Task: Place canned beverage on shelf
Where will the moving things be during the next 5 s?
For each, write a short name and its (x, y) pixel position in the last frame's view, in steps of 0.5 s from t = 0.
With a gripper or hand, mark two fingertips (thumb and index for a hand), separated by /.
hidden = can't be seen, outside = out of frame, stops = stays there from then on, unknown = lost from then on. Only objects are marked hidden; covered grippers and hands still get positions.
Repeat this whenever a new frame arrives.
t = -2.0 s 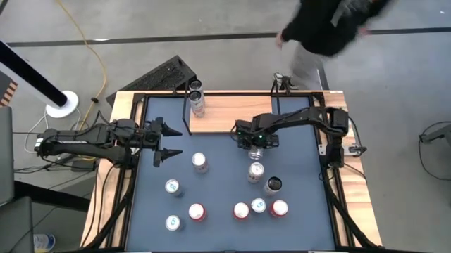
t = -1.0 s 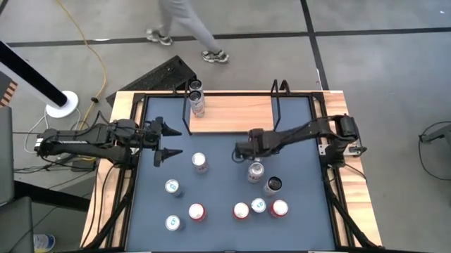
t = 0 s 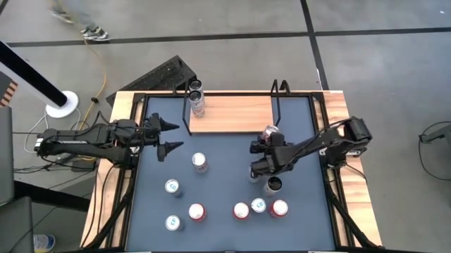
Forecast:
silver soda can with red lettering: (269, 136) (284, 140) (290, 144) (290, 146) (289, 149) (289, 151) stops
robot's left gripper: (180, 127)/(184, 142) (179, 126)/(184, 140) (178, 123)/(184, 137) (175, 117)/(183, 130) (174, 117)/(182, 129) (176, 119)/(183, 131) (178, 123)/(184, 136) (181, 143)/(179, 160) (176, 159)/(170, 177) (175, 170)/(170, 189) (176, 176)/(170, 194)
robot's right gripper: (261, 136)/(272, 136) (275, 138)/(287, 136) (285, 146)/(296, 144) (281, 146)/(292, 142) (277, 150)/(291, 147) (278, 153)/(293, 147) (287, 151)/(302, 144) (287, 156)/(300, 145) stops

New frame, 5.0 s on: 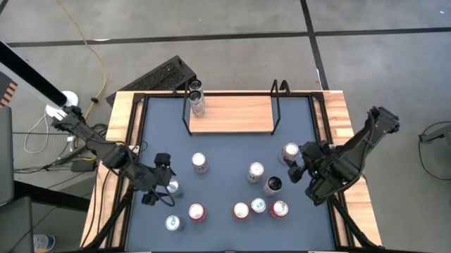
slim blue and silver can: (174, 188) (174, 188) (175, 188) (175, 187) (178, 182) (187, 165) (191, 154) (192, 153) (193, 156) stops
robot's left gripper: (176, 176)/(170, 194) (177, 178)/(171, 196) (177, 178)/(172, 195) (178, 180)/(174, 192) (179, 176)/(176, 188) (187, 157)/(185, 170) (190, 145)/(189, 158) (192, 145)/(191, 158) (193, 148)/(192, 161) (197, 149)/(195, 162) (197, 149)/(195, 164)
robot's right gripper: (286, 158)/(299, 147) (284, 160)/(298, 148) (284, 161)/(297, 149) (284, 161)/(297, 150) (279, 156)/(293, 145) (248, 144)/(260, 129) (215, 152)/(221, 132) (193, 164)/(195, 145) (191, 163)/(192, 145) (194, 160)/(195, 147) (194, 158)/(195, 150)

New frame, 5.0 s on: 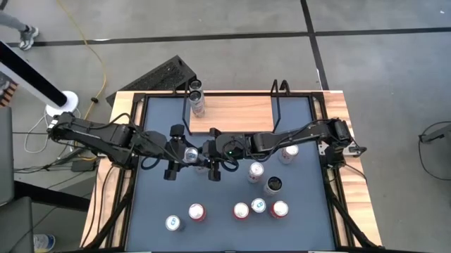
slim blue and silver can: (195, 157) (195, 136) (204, 110) (211, 91) (211, 97) stops
robot's left gripper: (197, 149)/(195, 164) (180, 125)/(181, 141) (169, 122)/(169, 138) stops
robot's right gripper: (194, 158)/(195, 150) (194, 137)/(195, 129) (208, 90)/(211, 84) (208, 90)/(213, 86) (208, 97)/(212, 93) (208, 99)/(213, 93) (207, 102)/(213, 94) (209, 99)/(218, 89) (219, 101)/(223, 96) (218, 103)/(218, 103) (217, 103)/(217, 103)

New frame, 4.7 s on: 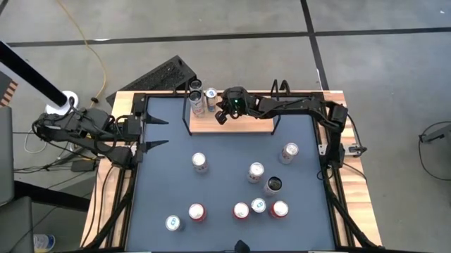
robot's right gripper: (217, 103)/(217, 103) (216, 105)/(216, 105) (217, 102)/(217, 102) (214, 105)/(214, 105) (216, 100)/(216, 100) (216, 103)/(216, 103) (212, 99)/(212, 99) (212, 100)/(212, 100) (216, 98)/(216, 98) (211, 101)/(211, 101) (211, 95)/(211, 95)

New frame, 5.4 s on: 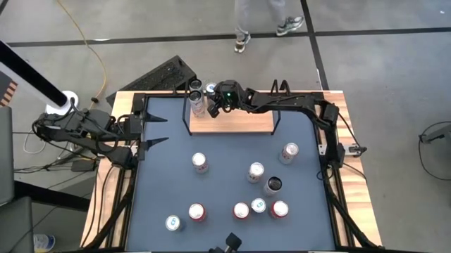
robot's right gripper: (211, 95)/(211, 95) (214, 100)/(214, 100) (212, 98)/(214, 95) (208, 88)/(216, 77) (208, 92)/(216, 81) (208, 91)/(216, 80) (211, 94)/(217, 83) (209, 90)/(216, 80) (211, 89)/(216, 82) (214, 92)/(217, 86) (215, 95)/(218, 89)

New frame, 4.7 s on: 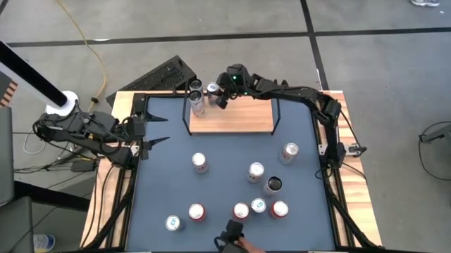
human hand: (230, 248)/(239, 238) (230, 247)/(240, 236) (231, 246)/(242, 234) (232, 245)/(243, 233) (232, 245)/(244, 233) (233, 245)/(245, 233) (231, 245)/(243, 233) (230, 244)/(241, 230) (235, 247)/(245, 238) (238, 250)/(248, 243) (237, 251)/(247, 244)
robot's right gripper: (214, 94)/(217, 88) (215, 96)/(217, 90) (217, 97)/(218, 90) (218, 92)/(219, 86) (217, 93)/(218, 87) (217, 93)/(219, 87) (217, 94)/(219, 85) (214, 89)/(217, 79) (221, 95)/(224, 85) (222, 98)/(222, 98) (221, 93)/(221, 93)

